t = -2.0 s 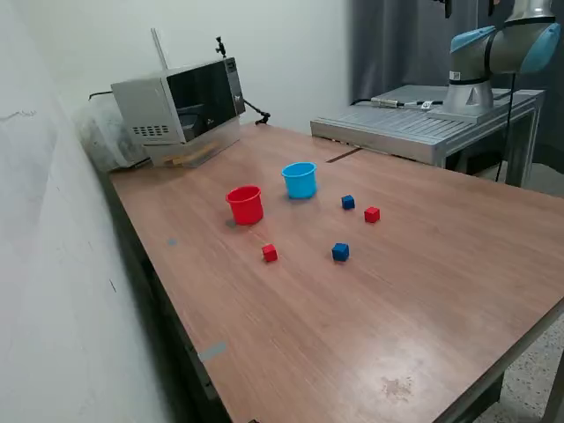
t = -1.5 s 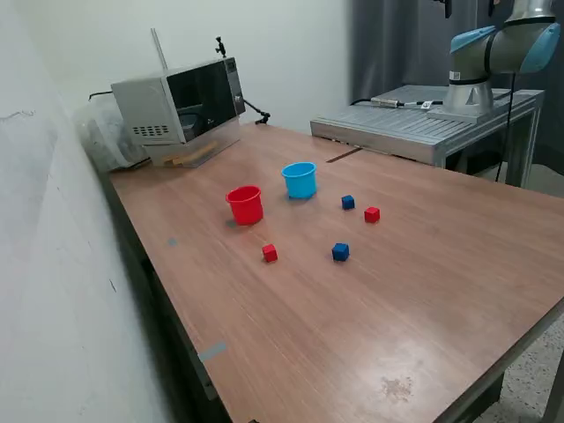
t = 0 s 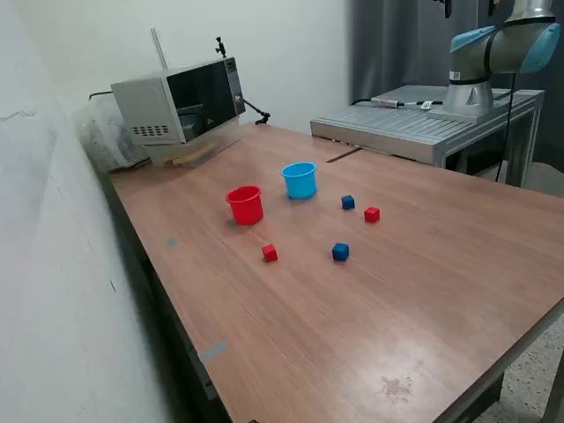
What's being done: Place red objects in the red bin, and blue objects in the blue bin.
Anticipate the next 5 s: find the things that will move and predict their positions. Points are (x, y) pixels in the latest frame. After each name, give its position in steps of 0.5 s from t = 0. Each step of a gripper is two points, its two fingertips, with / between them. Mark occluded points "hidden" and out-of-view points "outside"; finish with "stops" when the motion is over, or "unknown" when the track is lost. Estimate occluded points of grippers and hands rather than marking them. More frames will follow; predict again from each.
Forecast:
gripper: (448, 16)/(488, 14) (437, 16)/(478, 14) (418, 6)/outside (399, 49)/(446, 44) (393, 108)/(445, 109) (350, 163)/(393, 171) (320, 201)/(353, 215) (307, 218)/(333, 238) (271, 207)/(285, 227) (266, 209)/(278, 229) (275, 217)/(289, 237)

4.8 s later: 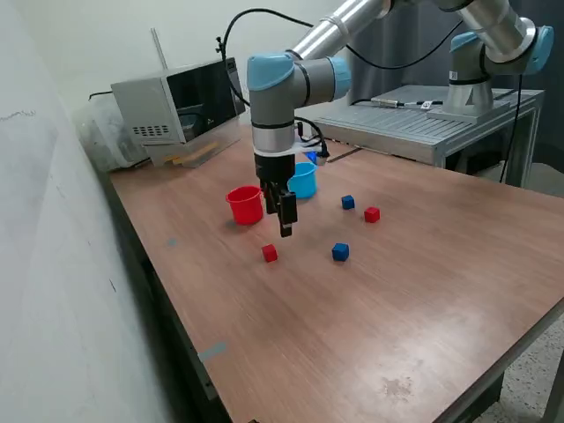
red cube: (270, 253) (270, 253) (270, 253) (270, 253) (270, 253) (270, 253) (269, 253) (268, 252) (258, 224) (242, 184) (240, 177)
gripper: (273, 214)/(286, 235) (275, 222)/(290, 244) (273, 231)/(288, 253) (269, 235)/(282, 257) (263, 237)/(276, 259) (263, 240)/(276, 262) (264, 241)/(278, 263) (269, 253)/(269, 253) (256, 219)/(256, 219) (240, 181)/(240, 181) (238, 175)/(238, 175)

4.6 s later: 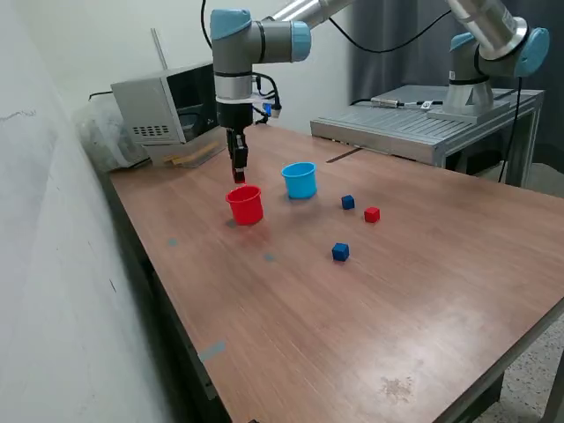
gripper: (239, 178)/(239, 178) (238, 175)/(238, 175) (243, 180)/(243, 180) (242, 171)/(246, 185) (255, 162)/(263, 177) (309, 129)/(328, 141) (372, 132)/(409, 138) (416, 162)/(470, 165) (401, 186)/(454, 190) (366, 207)/(414, 211) (366, 230)/(414, 234)

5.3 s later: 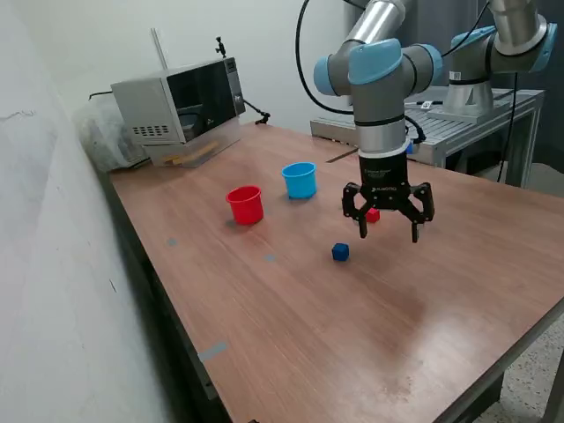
gripper: (367, 235)/(415, 238) (338, 230)/(382, 234) (325, 230)/(366, 234) (326, 236)/(365, 240) (324, 240)/(364, 245) (317, 243)/(355, 248) (313, 244)/(350, 250) (317, 246)/(354, 251) (319, 247)/(357, 252) (321, 247)/(358, 252) (341, 255)/(341, 255)

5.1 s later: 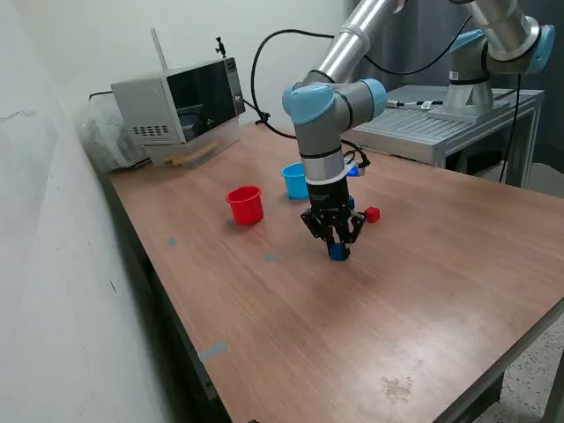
blue cube: (338, 251) (333, 220) (308, 169) (294, 146) (296, 142) (300, 143) (302, 144) (301, 144) (296, 142) hidden hidden
gripper: (341, 255)/(341, 255) (338, 230)/(338, 230) (307, 170)/(307, 170) (292, 149)/(292, 149) (298, 148)/(298, 148) (301, 148)/(301, 148) (305, 150)/(305, 150) (302, 149)/(302, 149) (297, 147)/(297, 147) (286, 140)/(303, 146) (293, 136)/(313, 143)

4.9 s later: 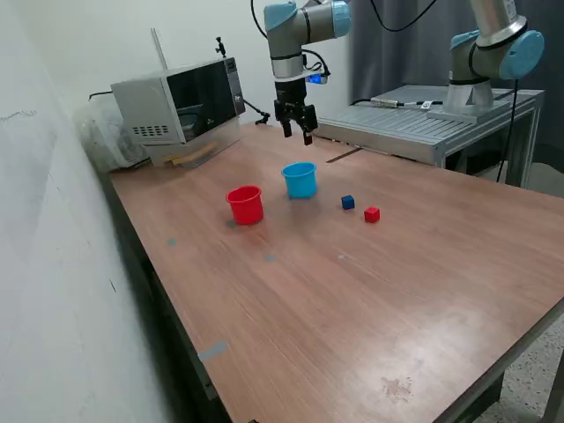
gripper: (289, 138)/(308, 145) (324, 133)/(351, 138) (358, 146)/(388, 153) (387, 174)/(422, 181) (385, 188)/(422, 195) (370, 191)/(406, 197) (372, 192)/(407, 198) (373, 193)/(408, 199) (374, 194)/(409, 200) (374, 195)/(408, 203) (371, 200)/(404, 208)

